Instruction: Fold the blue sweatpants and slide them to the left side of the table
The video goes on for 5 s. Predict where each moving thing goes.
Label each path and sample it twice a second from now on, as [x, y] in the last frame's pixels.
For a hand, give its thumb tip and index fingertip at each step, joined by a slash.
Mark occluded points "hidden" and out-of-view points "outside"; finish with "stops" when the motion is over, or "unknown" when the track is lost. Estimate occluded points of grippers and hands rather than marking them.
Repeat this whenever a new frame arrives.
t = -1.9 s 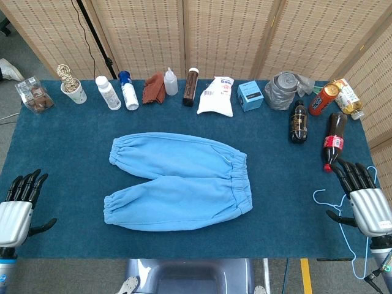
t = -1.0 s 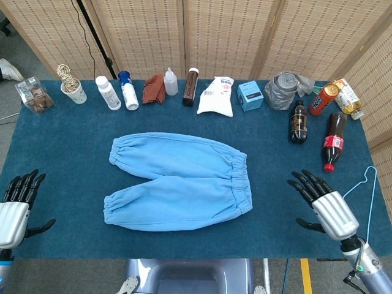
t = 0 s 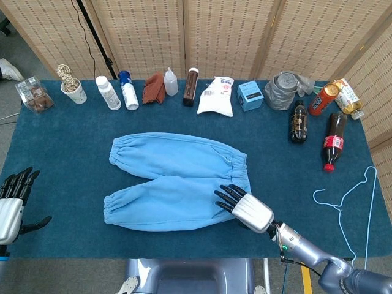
blue sweatpants: [181, 182] [181, 182] [181, 182] [180, 180] [180, 178] [180, 177] [181, 173] [180, 168] [180, 164] [184, 161] [184, 160]
left robot hand: [51, 217]/[39, 171] [50, 216]/[37, 170] [58, 218]/[50, 172] [93, 227]/[100, 187] [116, 231]/[133, 195] [123, 225]/[137, 197] [123, 214]/[131, 197] [119, 196]/[123, 181] [118, 177]/[121, 162] [122, 162]/[124, 148] [123, 155]/[126, 134]
right robot hand: [238, 222]/[215, 203] [232, 214]/[217, 200] [232, 211]/[221, 202] [232, 209]/[224, 199] [233, 207]/[227, 196] [234, 205]/[230, 194] [235, 205]/[232, 194] [234, 196]/[232, 185] [232, 178]/[231, 168] [232, 163]/[231, 153] [234, 162]/[232, 140]

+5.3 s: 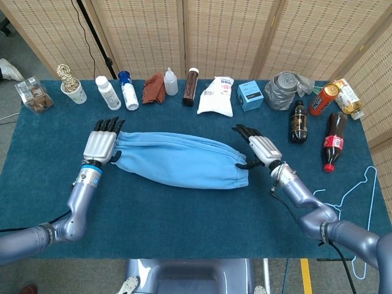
blue sweatpants: [182, 160] [180, 160] [179, 160] [179, 160] [179, 160] [179, 160] [180, 160] [191, 161] [198, 163] [190, 163] [184, 162]
left robot hand: [120, 151]/[124, 120] [113, 166]/[118, 128] [86, 185]/[86, 142] [60, 199]/[51, 153] [50, 204]/[36, 157] stops
right robot hand: [236, 165]/[232, 128] [247, 167]/[242, 127] [260, 180]/[246, 143] [252, 191]/[229, 165] [236, 186]/[211, 168] [229, 183]/[206, 166] [228, 179]/[215, 170] [243, 181]/[231, 172] [248, 181]/[236, 172] [221, 173]/[210, 164] [190, 163]/[180, 153]

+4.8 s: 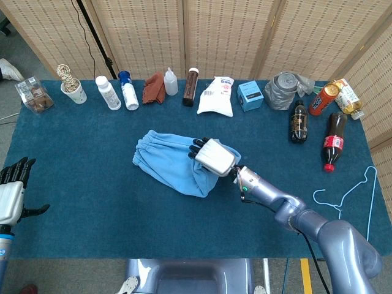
blue sweatpants: [187, 162] [179, 161] [176, 159] [176, 157] stops
left robot hand: [50, 205]/[36, 159] [49, 204]/[35, 158] [50, 204]/[36, 158] [58, 204]/[48, 158] [82, 193]/[85, 150] [117, 176]/[132, 139] [151, 168]/[173, 138] [152, 170]/[173, 140] [143, 172]/[161, 141] [147, 169]/[165, 140] [149, 166]/[166, 139]
right robot hand: [200, 165]/[189, 155] [176, 161]/[166, 150] [169, 159]/[150, 132] [177, 159]/[157, 121] [243, 166]/[228, 126] [288, 180]/[281, 138] [317, 194]/[323, 151] stops

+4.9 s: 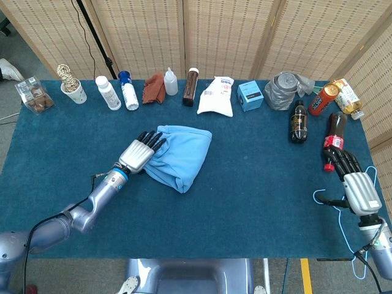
blue sweatpants: [175, 156] [175, 157] [173, 157] [166, 156] [143, 156] [100, 162] [86, 167] [85, 167] [82, 170] stops
left robot hand: [149, 167]/[166, 139] [151, 164]/[165, 140] [150, 161]/[163, 141] [142, 158]/[153, 140] [119, 161]/[130, 139] [74, 176]/[83, 146] [65, 184]/[67, 157] [66, 191]/[64, 153] [59, 197]/[58, 158] [55, 204]/[53, 163] [54, 208]/[49, 165]
right robot hand: [317, 195]/[323, 151] [316, 195]/[323, 151] [316, 195]/[323, 151] [315, 195]/[322, 151] [312, 198]/[318, 153] [309, 200]/[315, 154] [308, 200]/[313, 155] [307, 202]/[311, 156] [307, 202]/[312, 156] stops

